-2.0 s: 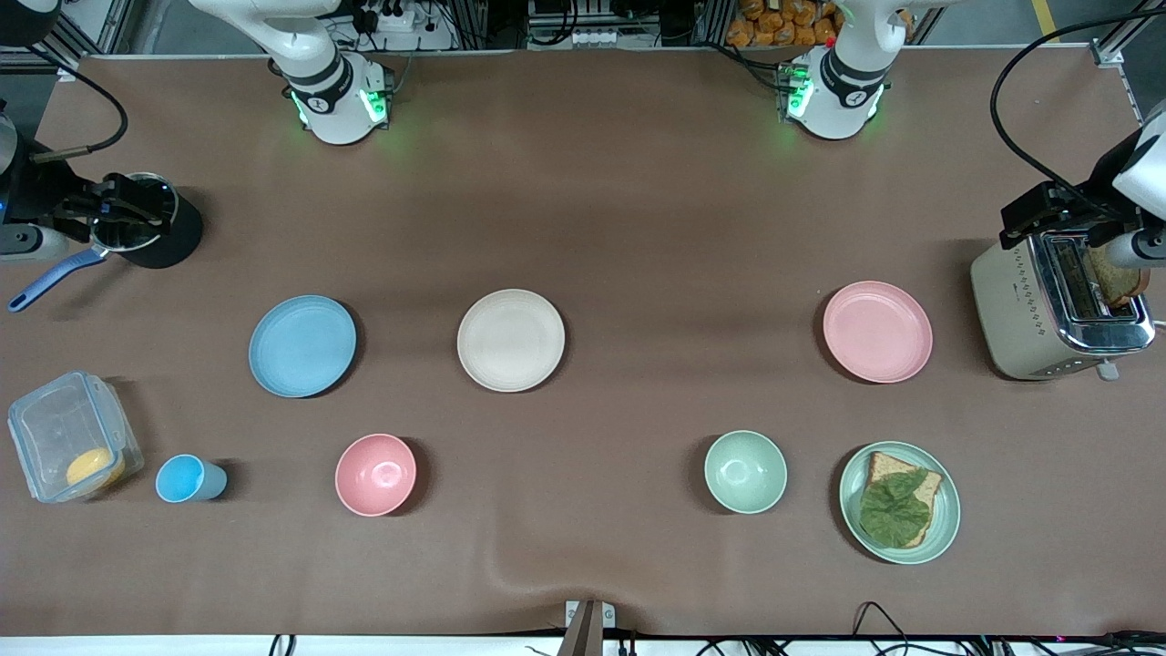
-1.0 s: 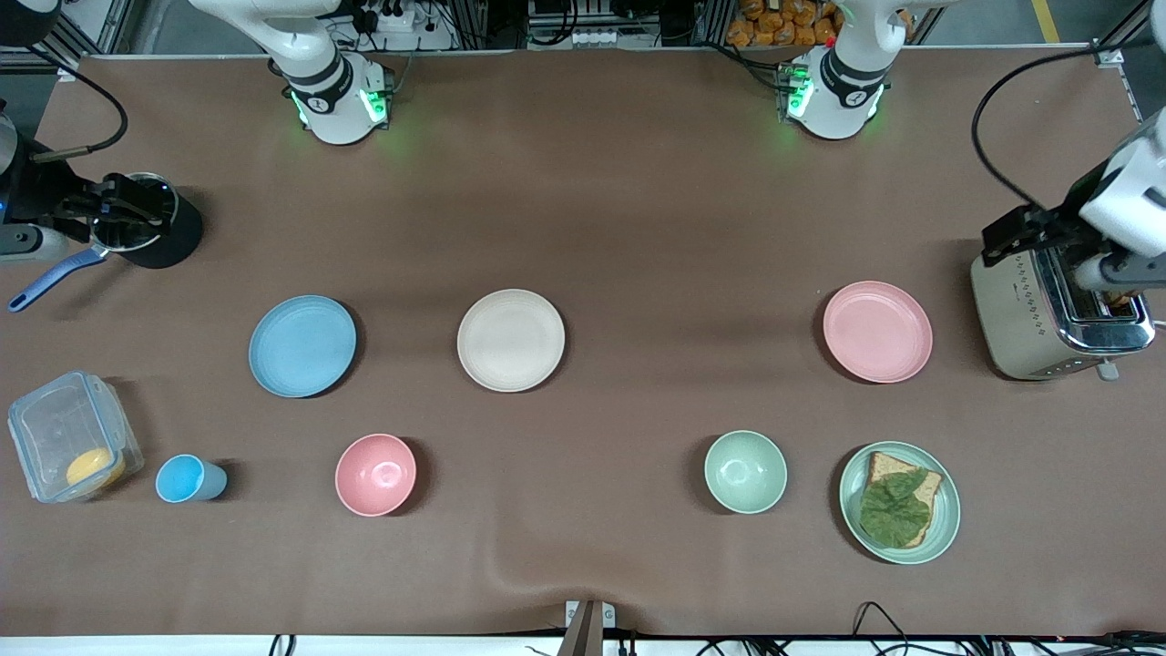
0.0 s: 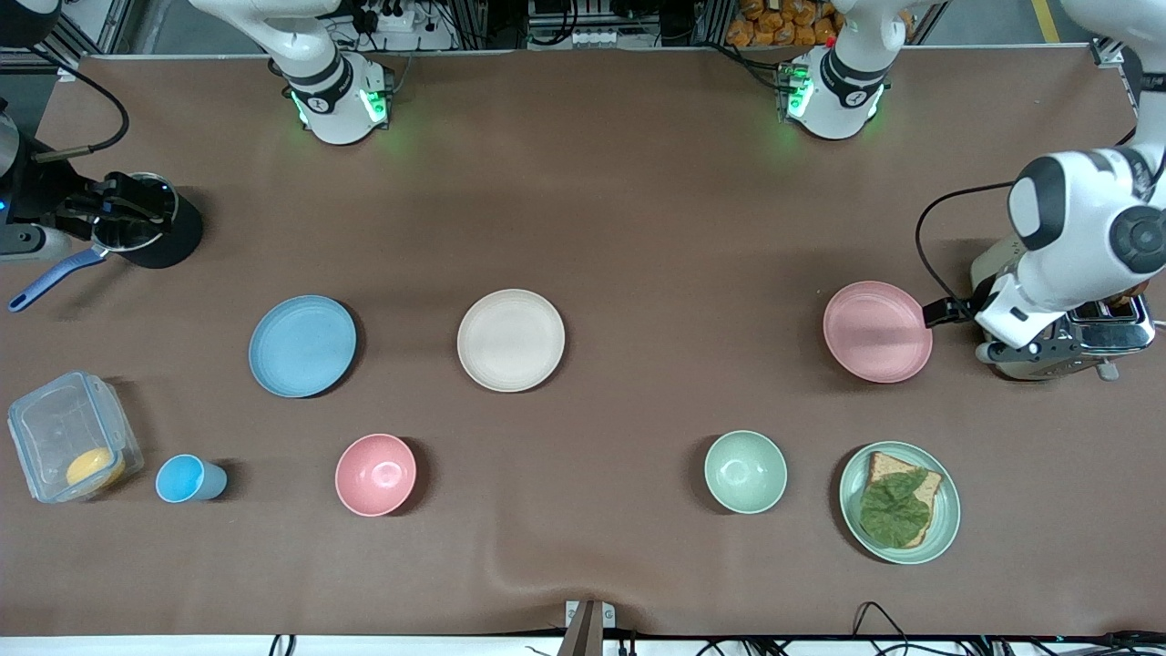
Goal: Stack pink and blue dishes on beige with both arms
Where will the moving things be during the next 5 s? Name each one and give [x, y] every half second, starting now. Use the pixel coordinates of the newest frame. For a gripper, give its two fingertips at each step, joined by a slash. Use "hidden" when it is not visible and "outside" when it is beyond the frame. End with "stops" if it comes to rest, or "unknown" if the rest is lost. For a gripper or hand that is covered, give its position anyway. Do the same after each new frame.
pink plate: [876, 332] [876, 332] [876, 332] [876, 332] [872, 337] [854, 353] [763, 346] [612, 310] [523, 313] [516, 321] [511, 329]
robot's left gripper: [931, 323]/[983, 319] [915, 329]/[964, 326] [904, 333]/[949, 330] [917, 334]/[949, 332] [927, 334]/[932, 333] [907, 349]/[910, 349] [827, 345]/[830, 346] [665, 303]/[668, 303] [576, 306]/[579, 305] [558, 317]/[560, 317] [559, 323]/[562, 323]
robot's right gripper: [92, 232]/[166, 225] [93, 232]/[166, 225] [93, 232]/[166, 225] [93, 232]/[166, 225] [93, 232]/[166, 225] [93, 232]/[166, 225] [93, 232]/[166, 225] [92, 232]/[166, 225] [86, 232]/[159, 227] [111, 258]/[178, 255] [176, 322]/[233, 319]

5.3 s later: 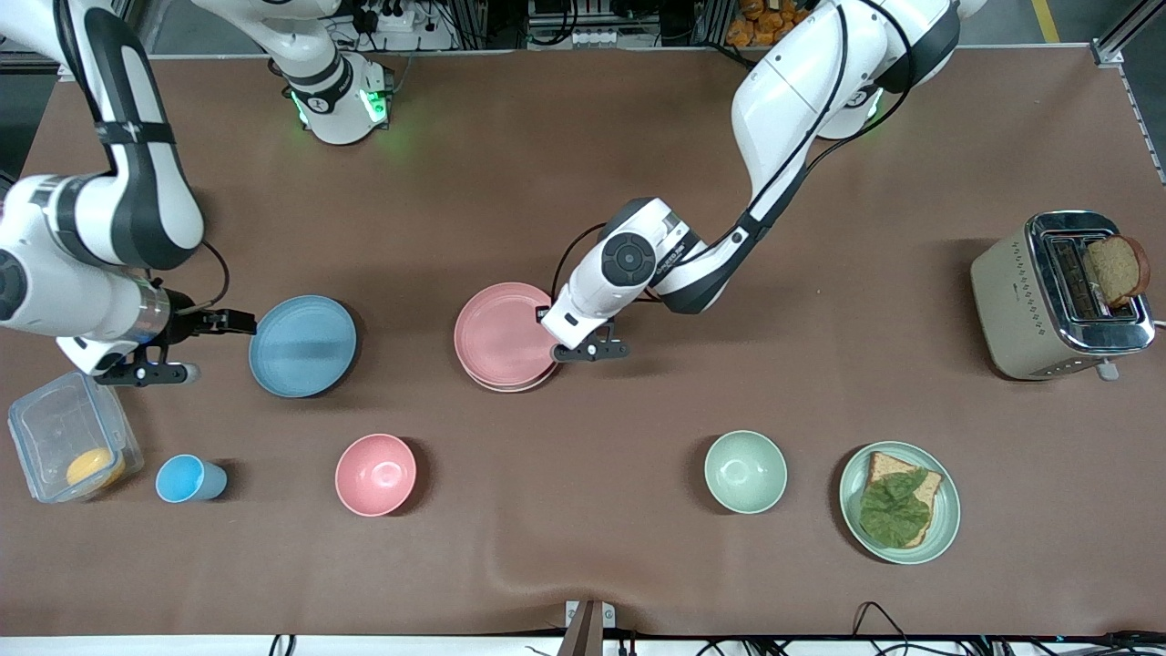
blue plate: [302, 346] [302, 346] [302, 346] [302, 347] [298, 346] [321, 331] [401, 308] [478, 308] [510, 317] [509, 334] [508, 337]
robot's left gripper: [558, 326]/[561, 326] [554, 329]/[559, 329] [533, 339]/[573, 337] [680, 343]/[743, 335] [850, 303]/[922, 297] [871, 280]/[944, 274] [896, 264]/[972, 257] [913, 258]/[990, 251] [943, 254]/[1024, 245] [948, 247]/[1027, 236] [941, 219]/[1019, 210]
robot's right gripper: [199, 331]/[252, 329] [223, 337]/[271, 338] [230, 345]/[265, 347] [252, 346]/[257, 346] [247, 345]/[248, 345] [251, 335]/[252, 335] [340, 315]/[342, 315] [426, 317]/[428, 316] [460, 330]/[461, 329] [453, 341]/[467, 336] [392, 346]/[442, 330]

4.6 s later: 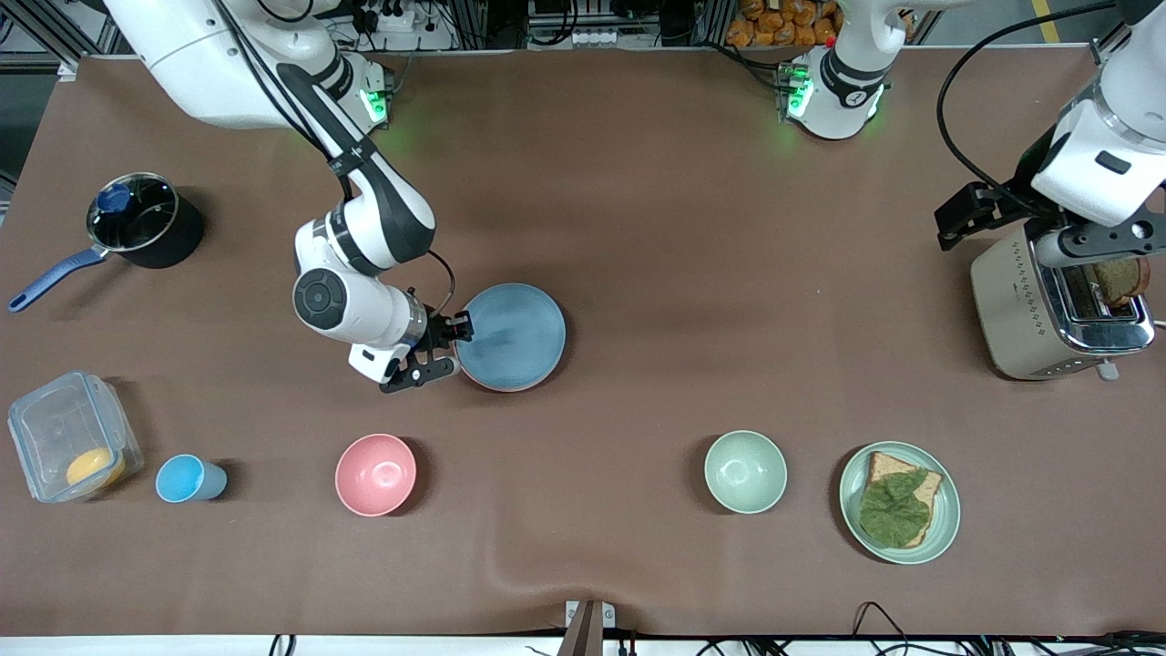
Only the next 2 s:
robot's left gripper: [946, 244]/[1024, 233] [943, 218]/[1021, 210] stops
robot's right gripper: [450, 343]/[469, 336] [377, 344]/[428, 329] [230, 311]/[295, 303] [99, 252]/[170, 251] [89, 251]/[162, 247]

